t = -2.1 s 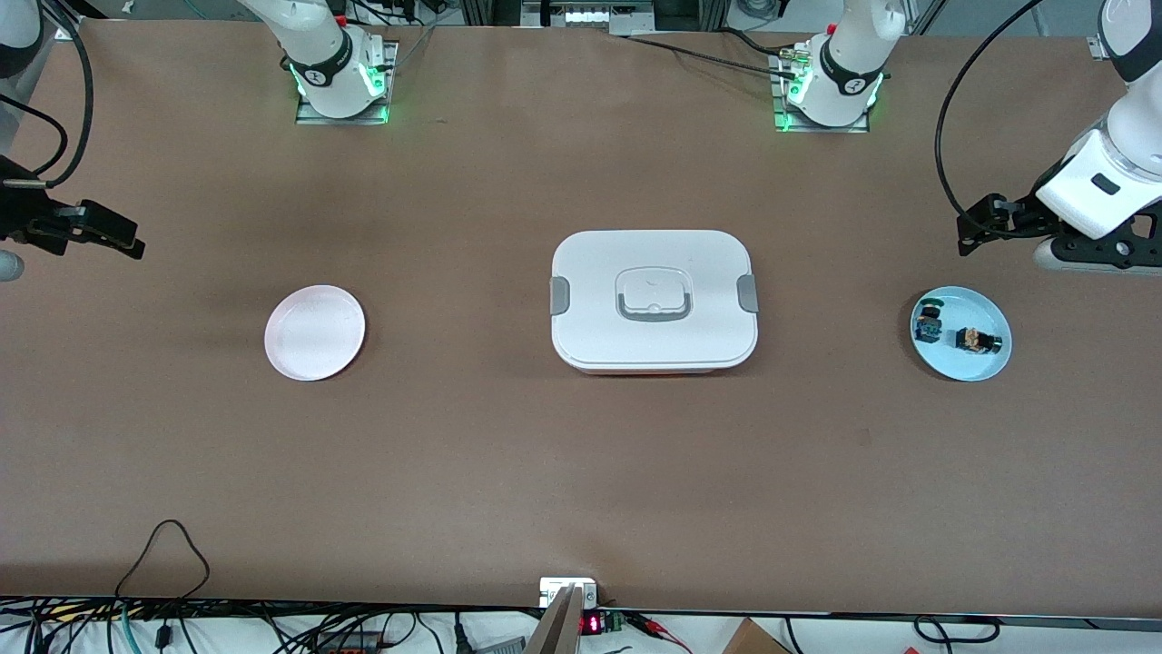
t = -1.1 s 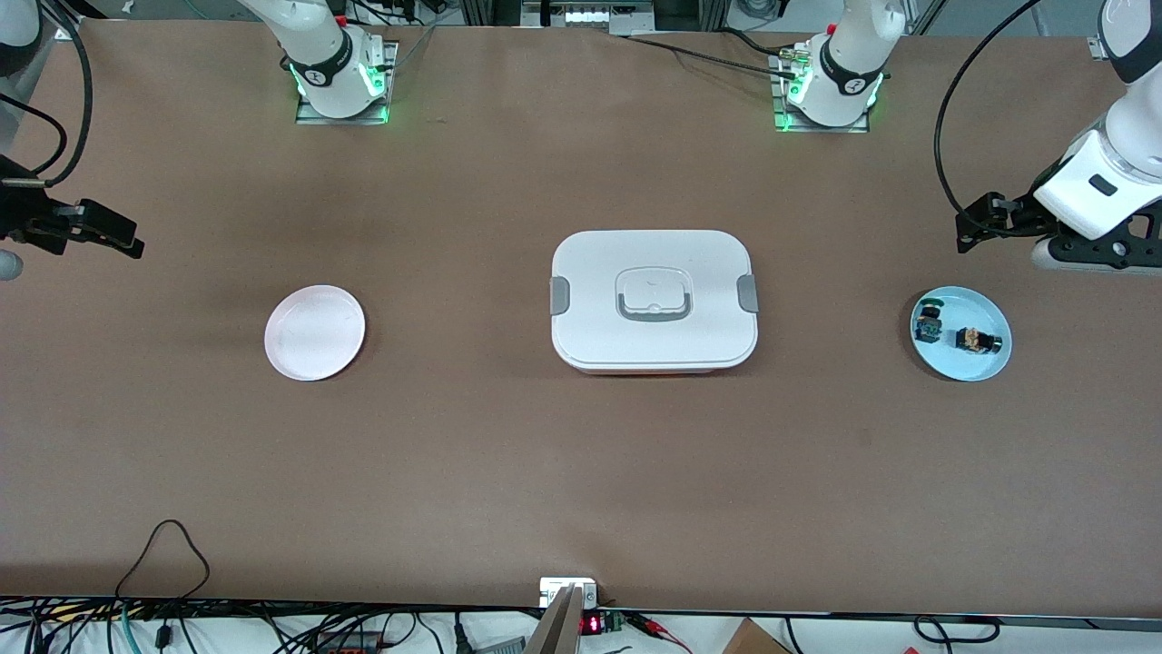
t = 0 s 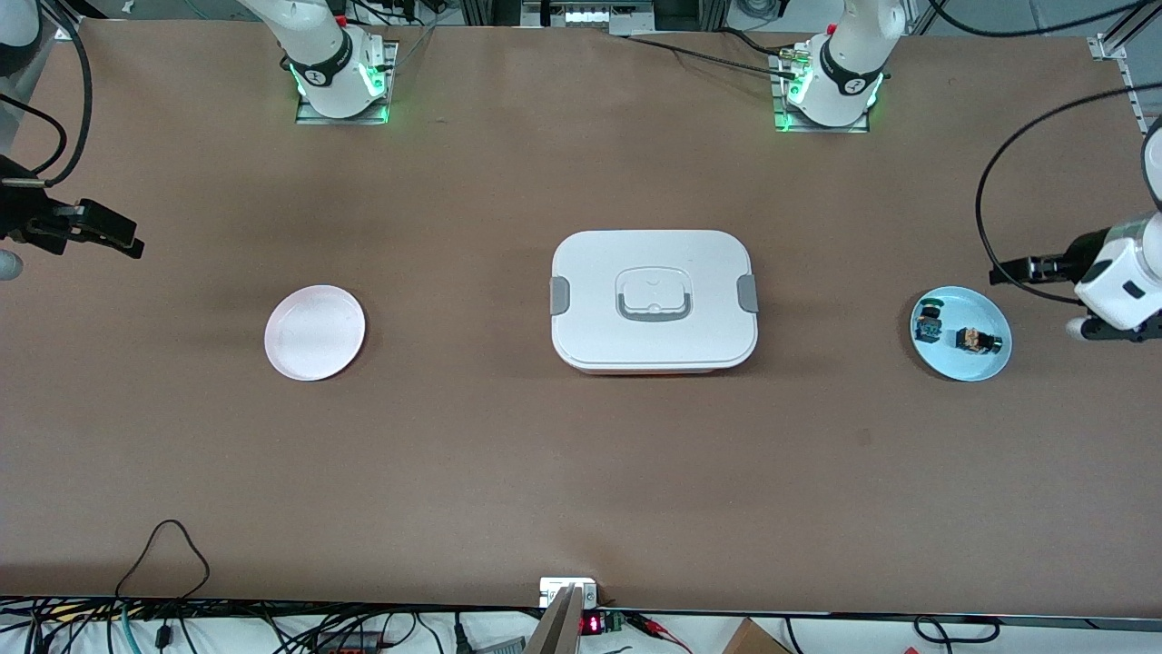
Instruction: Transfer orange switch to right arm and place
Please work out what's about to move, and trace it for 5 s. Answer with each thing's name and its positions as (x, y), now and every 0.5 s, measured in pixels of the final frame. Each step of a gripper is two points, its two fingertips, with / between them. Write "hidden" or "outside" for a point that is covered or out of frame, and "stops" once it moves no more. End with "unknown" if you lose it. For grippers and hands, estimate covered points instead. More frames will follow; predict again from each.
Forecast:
orange and black switch: (979, 340) (979, 340) (979, 340) (979, 340) (979, 340) (982, 336) (984, 319) (921, 309) (807, 300) (687, 279) (579, 258)
robot's left gripper: (993, 280)/(1054, 278) (985, 330)/(1042, 335) (965, 341)/(1017, 349) (955, 336)/(1005, 346) (958, 339)/(1001, 348) (964, 340)/(1001, 348) (975, 318)/(1013, 331) (902, 300)/(931, 322) (796, 279)/(804, 321) (668, 253)/(667, 304) (566, 235)/(570, 287)
robot's right gripper: (66, 247)/(137, 251) (66, 247)/(137, 251) (66, 247)/(137, 251) (67, 247)/(137, 251) (67, 247)/(137, 250) (68, 247)/(138, 250) (75, 246)/(145, 249) (146, 239)/(200, 231) (254, 231)/(274, 209) (338, 228)/(328, 207) (415, 218)/(399, 197)

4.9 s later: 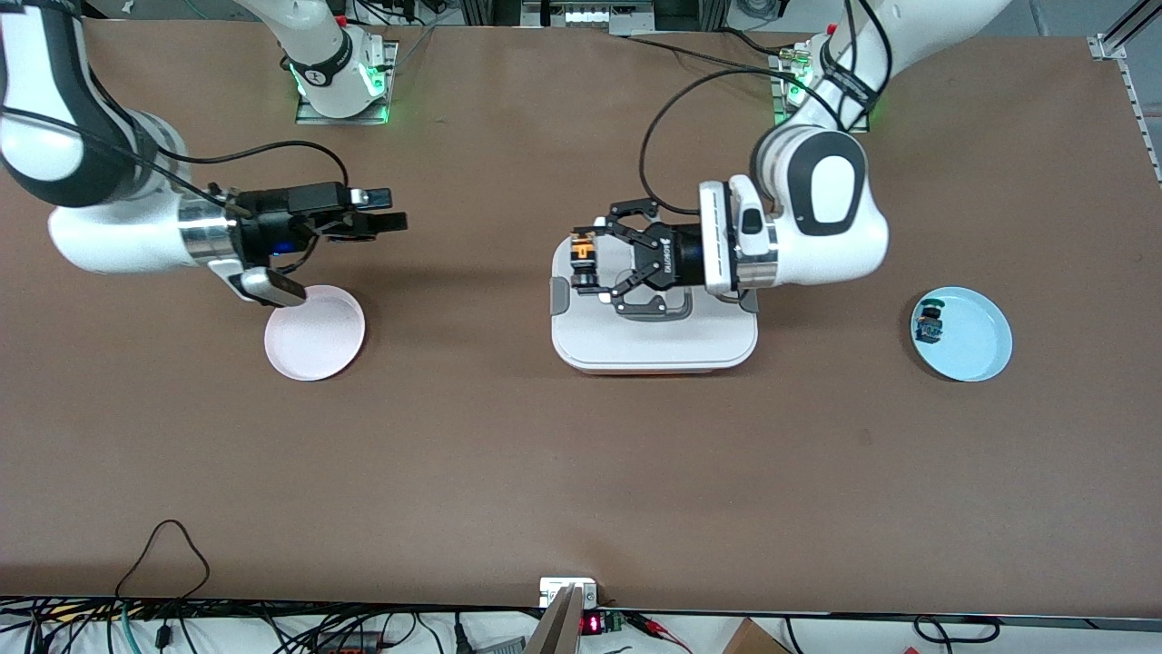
orange and black switch: (583, 260) (557, 250) (531, 241) (514, 234) (514, 234) (514, 234) (504, 236) (475, 242) (383, 251) (299, 274) (278, 311)
robot's left gripper: (576, 237)/(579, 289) (509, 208)/(516, 259) (502, 207)/(508, 257) (502, 207)/(508, 257) (501, 207)/(508, 257) (501, 207)/(508, 257) (507, 200)/(515, 266) (534, 201)/(540, 271) (553, 192)/(557, 264) (562, 178)/(572, 247) (611, 168)/(632, 227)
robot's right gripper: (404, 218)/(390, 197) (474, 220)/(455, 205) (499, 222)/(482, 204) (513, 224)/(503, 201) (520, 229)/(514, 209) (524, 224)/(521, 212) (524, 227)/(521, 215) (498, 235)/(496, 221) (383, 253)/(389, 238) (288, 281)/(301, 262) (268, 323)/(279, 303)

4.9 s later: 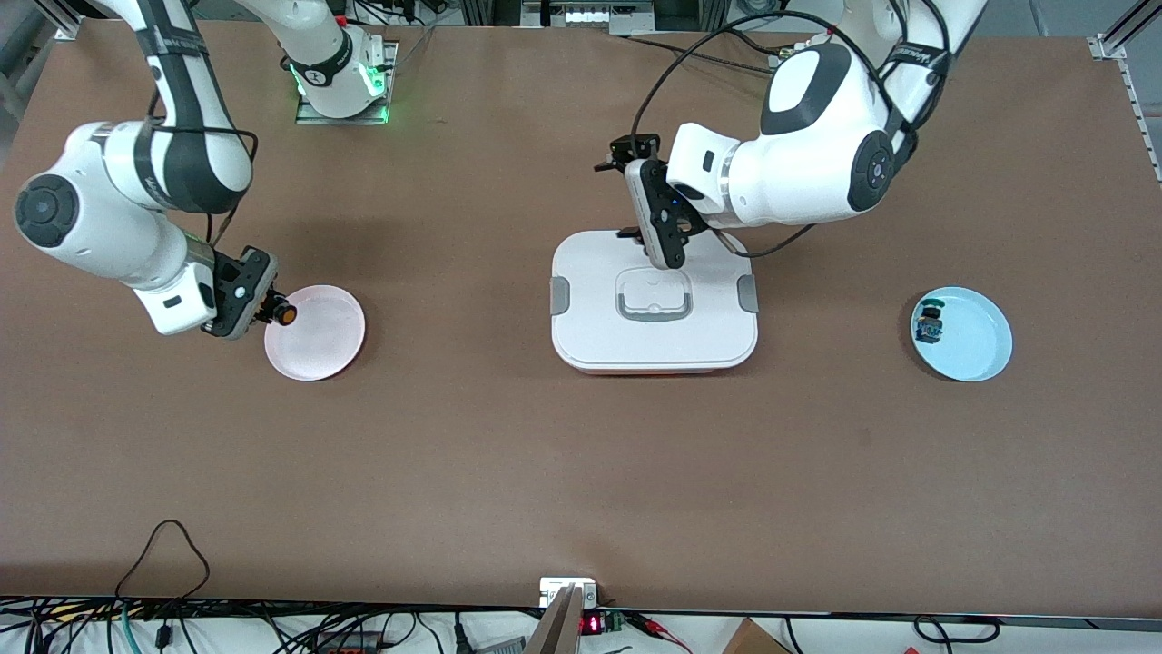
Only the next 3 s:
orange and black switch: (276, 309) (294, 327) (314, 329) stops
robot's left gripper: (599, 168)/(619, 229) (700, 185)/(746, 229) (813, 231)/(877, 259) (939, 271)/(1016, 280) (962, 233)/(1040, 239) (957, 231)/(1035, 236) (955, 229)/(1032, 234)
robot's right gripper: (265, 319)/(276, 298) (282, 338)/(289, 318) (305, 340)/(310, 322) (287, 349)/(301, 307) (229, 346)/(258, 294) (205, 311)/(260, 284) (159, 266)/(221, 264)

